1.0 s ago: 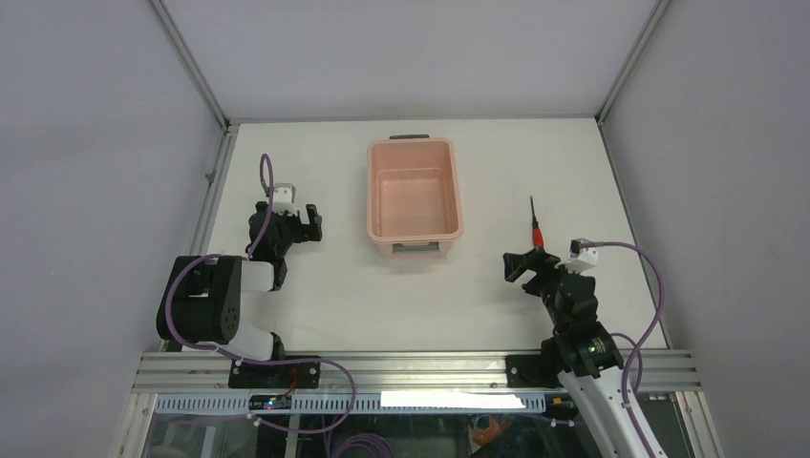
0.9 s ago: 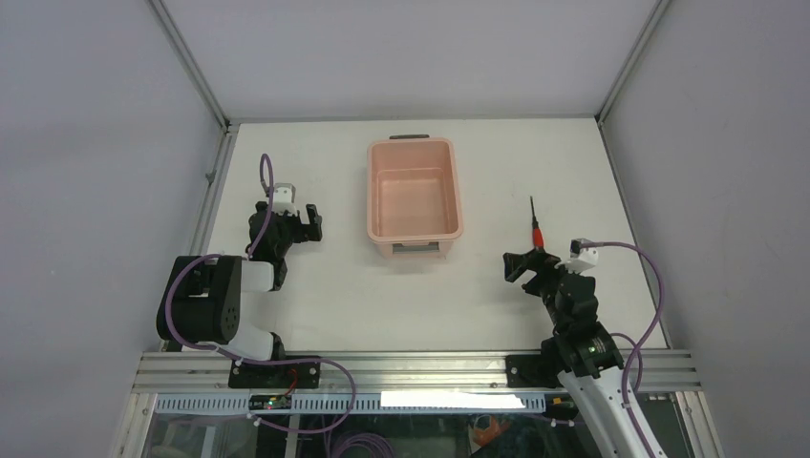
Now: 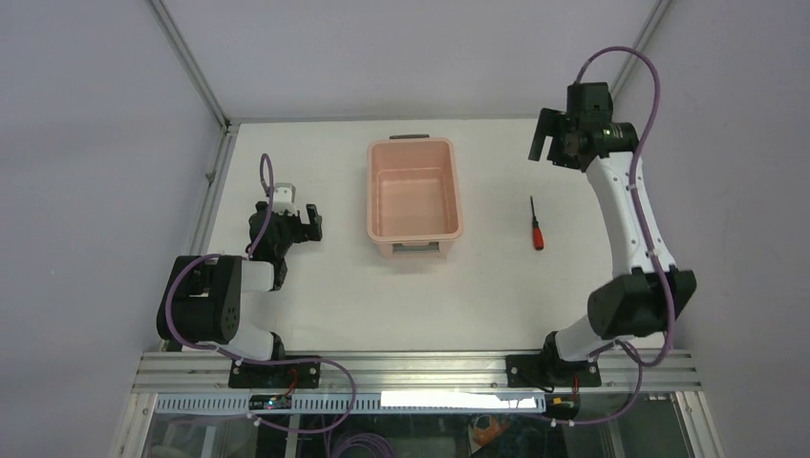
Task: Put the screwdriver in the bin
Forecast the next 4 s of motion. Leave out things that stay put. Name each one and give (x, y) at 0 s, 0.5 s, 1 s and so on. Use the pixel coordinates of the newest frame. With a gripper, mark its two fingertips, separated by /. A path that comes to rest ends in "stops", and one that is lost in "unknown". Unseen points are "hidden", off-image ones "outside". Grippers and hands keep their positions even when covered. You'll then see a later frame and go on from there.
red-handled screwdriver: (535, 225) (536, 224) (544, 208) (469, 190) (406, 200) (413, 217) stops
robot's right gripper: (538, 156)/(579, 164) (525, 231)/(551, 236) (539, 227)/(542, 228) (482, 172)/(486, 173) (404, 203)/(408, 202) (413, 229)/(422, 229) (408, 224)/(426, 222) (418, 172)/(457, 163) (508, 217)/(543, 224)

